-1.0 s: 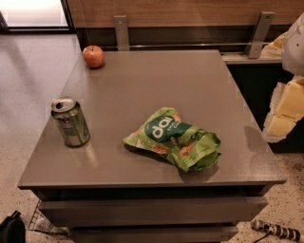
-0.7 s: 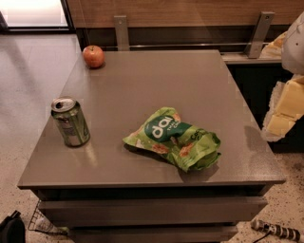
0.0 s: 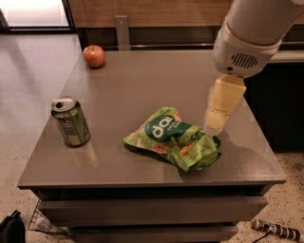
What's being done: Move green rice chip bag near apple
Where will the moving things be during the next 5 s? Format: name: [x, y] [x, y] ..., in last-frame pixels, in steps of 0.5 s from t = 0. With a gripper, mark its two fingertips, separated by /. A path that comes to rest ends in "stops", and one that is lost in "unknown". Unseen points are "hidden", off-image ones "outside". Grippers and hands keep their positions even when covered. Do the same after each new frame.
green rice chip bag: [173, 140] [173, 140] [173, 140] [173, 140] [173, 140] [174, 139] [178, 136] [178, 136] [178, 134] [180, 103] [182, 71]
robot gripper: [211, 132]/[209, 117] [182, 149]/[188, 126] [176, 162]/[183, 133] [175, 169]/[184, 136] [174, 171]/[184, 137] [174, 169]/[185, 139] [178, 161]/[184, 144] [178, 159]/[184, 144] [179, 158]/[184, 143] [181, 126]/[185, 113] [183, 95]/[185, 83]

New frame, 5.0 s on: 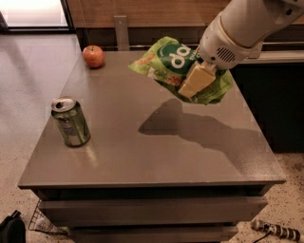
green rice chip bag: [182, 71] [178, 47] [173, 22] [168, 12] [164, 10] [160, 13] [156, 15] [145, 16] [128, 21] [130, 23] [131, 24]
robot gripper: [183, 95]/[185, 83] [178, 69]/[180, 58] [172, 43]/[174, 34] [164, 30]/[167, 21] [159, 26]/[161, 18] [154, 28]/[156, 20] [149, 29]/[152, 22] [137, 29]/[140, 22] [118, 32]/[122, 25] [121, 34]/[125, 27] [123, 37]/[126, 29]

